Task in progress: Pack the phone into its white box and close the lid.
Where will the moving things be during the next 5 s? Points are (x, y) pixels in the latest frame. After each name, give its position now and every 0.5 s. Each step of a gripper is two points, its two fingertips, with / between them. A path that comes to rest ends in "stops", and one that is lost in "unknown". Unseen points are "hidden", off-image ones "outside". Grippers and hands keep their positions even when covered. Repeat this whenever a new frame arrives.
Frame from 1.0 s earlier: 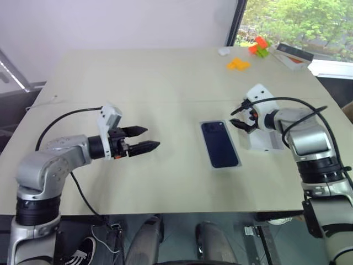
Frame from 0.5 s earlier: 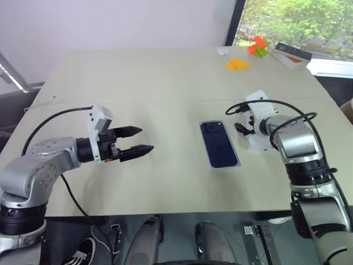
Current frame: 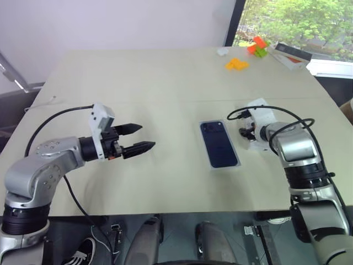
white box lid with phone picture: (260, 126) (250, 120) (209, 105) (179, 118) (189, 140) (192, 141) (196, 141) (204, 140) (211, 140) (213, 141) (214, 142)
left gripper: (143, 126)/(156, 143) (144, 127)/(157, 143) (141, 125)/(155, 139) (143, 124)/(157, 135) (165, 136)/(171, 140) (178, 135)/(180, 136) (186, 133)/(187, 135) (195, 133)/(196, 134) (202, 134)/(203, 135) (195, 137)/(196, 138) (188, 140)/(189, 141)
right gripper: (241, 125)/(239, 130) (236, 121)/(235, 123) (200, 106)/(199, 107) (174, 113)/(173, 114) (183, 134)/(181, 135) (183, 133)/(182, 134) (193, 129)/(190, 132) (220, 123)/(212, 131) (237, 123)/(230, 137) (235, 122)/(230, 131) (232, 121)/(230, 125)

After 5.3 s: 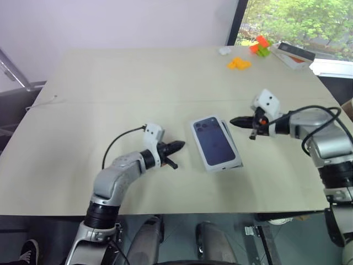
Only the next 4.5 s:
white box lid with phone picture: (215, 143) (218, 142) (222, 141) (222, 142) (222, 143) stops
left gripper: (184, 142)/(185, 143) (196, 146)/(197, 147) (204, 143)/(205, 145) (204, 142)/(205, 144) (203, 143)/(204, 144) (209, 132)/(210, 133) (212, 131)/(213, 133) (186, 121)/(193, 127) (139, 124)/(152, 137) (114, 139)/(128, 155)
right gripper: (231, 120)/(229, 121) (233, 132)/(232, 134) (238, 135)/(237, 137) (238, 138)/(237, 139) (238, 140)/(237, 142) (233, 132)/(232, 134) (228, 132)/(227, 134) (224, 114)/(219, 123) (234, 105)/(227, 124) (247, 112)/(240, 134)

